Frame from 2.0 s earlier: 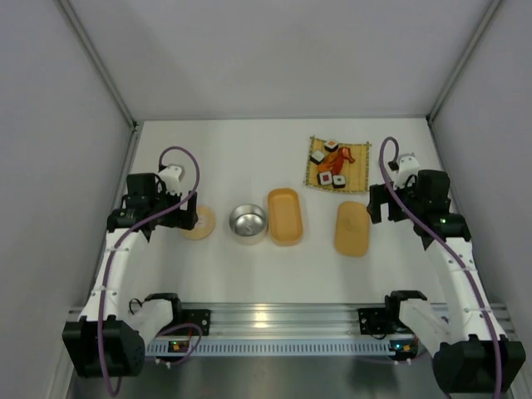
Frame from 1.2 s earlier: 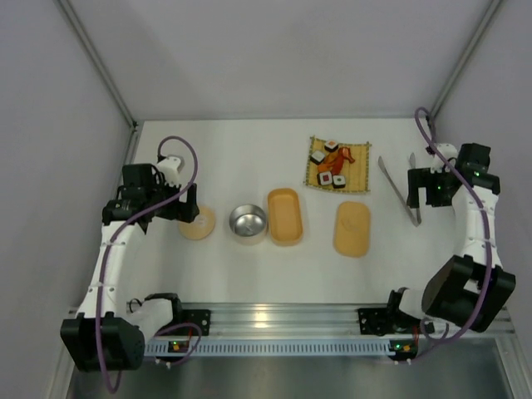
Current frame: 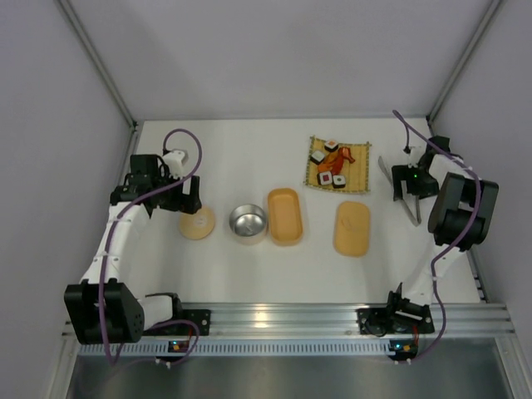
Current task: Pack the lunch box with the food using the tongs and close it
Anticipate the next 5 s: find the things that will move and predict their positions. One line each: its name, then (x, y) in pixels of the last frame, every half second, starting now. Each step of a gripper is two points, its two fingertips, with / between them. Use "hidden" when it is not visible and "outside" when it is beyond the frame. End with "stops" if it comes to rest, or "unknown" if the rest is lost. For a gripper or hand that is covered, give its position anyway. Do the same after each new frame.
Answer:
metal tongs: (405, 189) (404, 189) (407, 178) (403, 166) (379, 174) (361, 179) (354, 181) (351, 181) (354, 177) (351, 174) (351, 184)
robot's right gripper: (395, 200)/(419, 198) (398, 195)/(409, 194) (405, 175)/(414, 174) (401, 170)/(412, 168) (369, 182)/(381, 179) (353, 181)/(365, 178) (347, 184)/(359, 181) (345, 188)/(356, 185) (350, 181)/(363, 178) (347, 181)/(361, 177) (344, 189)/(359, 185)

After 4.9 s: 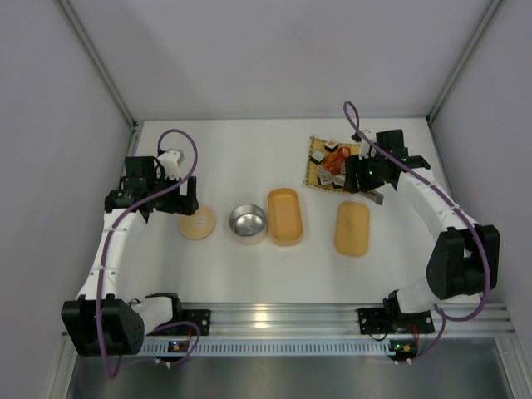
metal tongs: (351, 183) (349, 188) (348, 189) (345, 193) (324, 195) (300, 203) (286, 210) (294, 203) (319, 183) (339, 166) (336, 158)
sushi roll with red centre: (325, 178) (325, 178) (325, 178) (320, 179) (292, 187) (265, 201) (251, 212) (253, 214) (254, 218) stops
robot's right gripper: (345, 188)/(359, 184) (342, 194)/(356, 190) (343, 195)/(354, 192) (347, 195)/(354, 193) (335, 187)/(342, 183) (299, 210)/(303, 202) (282, 216)/(286, 208) (281, 215)/(287, 202) (315, 180)/(325, 172) (337, 173)/(348, 168) (333, 164)/(346, 158)

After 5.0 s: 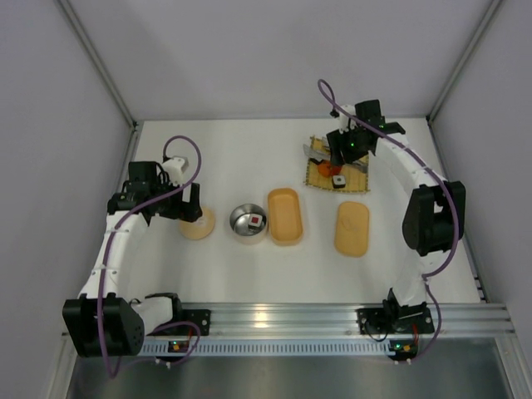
metal tongs: (336, 157) (337, 155) (343, 156) (345, 157) (345, 157) (335, 152) (308, 187) (290, 211) (284, 216) (280, 220) (278, 219)
sushi roll with pale centre: (317, 157) (317, 157) (317, 157) (317, 157) (317, 156) (300, 149) (269, 190) (251, 219) (247, 224) (243, 227) (243, 230)
robot's right gripper: (332, 163)/(346, 157) (335, 161)/(347, 156) (341, 164)/(351, 159) (342, 165)/(351, 159) (345, 164)/(350, 160) (341, 152)/(346, 148) (302, 206)/(306, 200) (287, 217)/(291, 211) (283, 221)/(286, 216) (280, 225)/(283, 220) (278, 228)/(284, 219)

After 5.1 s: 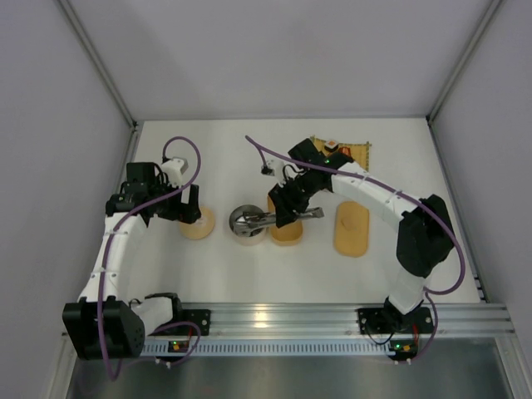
metal tongs: (278, 219) (313, 155) (337, 150) (348, 147) (349, 144) (350, 144) (351, 148) (341, 157) (292, 197) (281, 210) (283, 212)
sushi roll with orange centre: (331, 145) hidden (331, 145) (331, 145) (331, 145) (331, 145) (329, 146) (316, 154) (258, 197) (248, 212) (251, 215)
robot's right gripper: (277, 225)/(283, 217) (309, 162)/(318, 156) (341, 150)/(353, 145) (350, 152)/(363, 146) (347, 150)/(359, 144) (347, 153)/(359, 146) (350, 153)/(357, 149) (342, 159)/(349, 155) (291, 204)/(295, 197) (280, 216)/(284, 209) (279, 220)/(285, 208)

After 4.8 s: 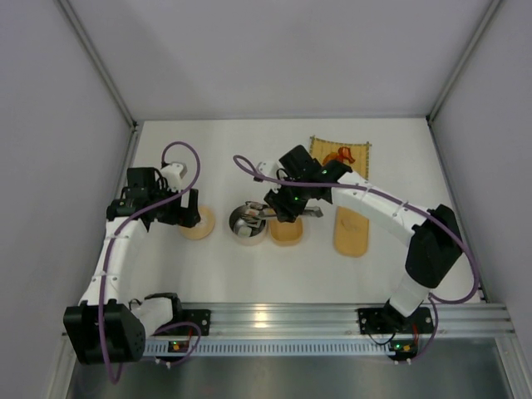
metal tongs: (283, 212) (292, 203) (336, 172) (353, 183) (359, 188) (352, 191) (312, 202) (289, 211) (280, 220) (278, 220) (280, 203)
sushi roll with green centre: hidden hidden (338, 181) (338, 181) (338, 181) (329, 183) (278, 201) (252, 215) (246, 226) (247, 230) (247, 231)
robot's right gripper: (279, 219)/(285, 209) (280, 215)/(286, 204) (345, 177)/(356, 170) (356, 190)/(369, 185) (355, 193)/(368, 189) (355, 193)/(363, 191) (301, 205)/(306, 198) (282, 225)/(286, 218) (280, 226)/(284, 219) (278, 228)/(284, 217) (275, 222)/(281, 209)

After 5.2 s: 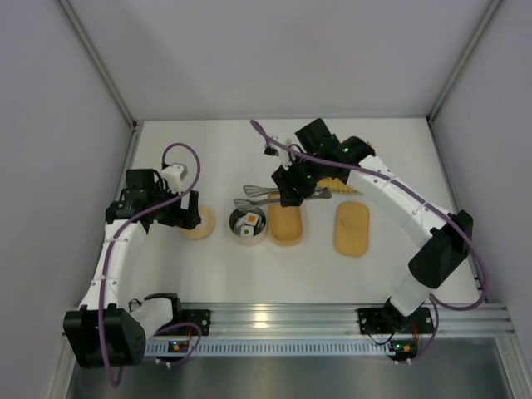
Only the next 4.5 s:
metal tongs: (281, 195) (341, 170) (367, 171) (361, 171) (357, 172) (360, 172) (363, 169) (362, 171) (348, 185) (331, 201)
red sausage: hidden hidden (338, 165) (337, 165) (337, 167) (338, 168) (334, 162) (326, 161) (306, 178) (286, 207)
robot's right gripper: (282, 204)/(289, 193) (352, 172)/(362, 168) (363, 176)/(374, 175) (354, 176)/(366, 178) (350, 176)/(359, 178) (359, 173)/(365, 175) (361, 167)/(367, 168) (361, 173)/(367, 173) (345, 191)/(349, 189) (329, 208)/(333, 205)

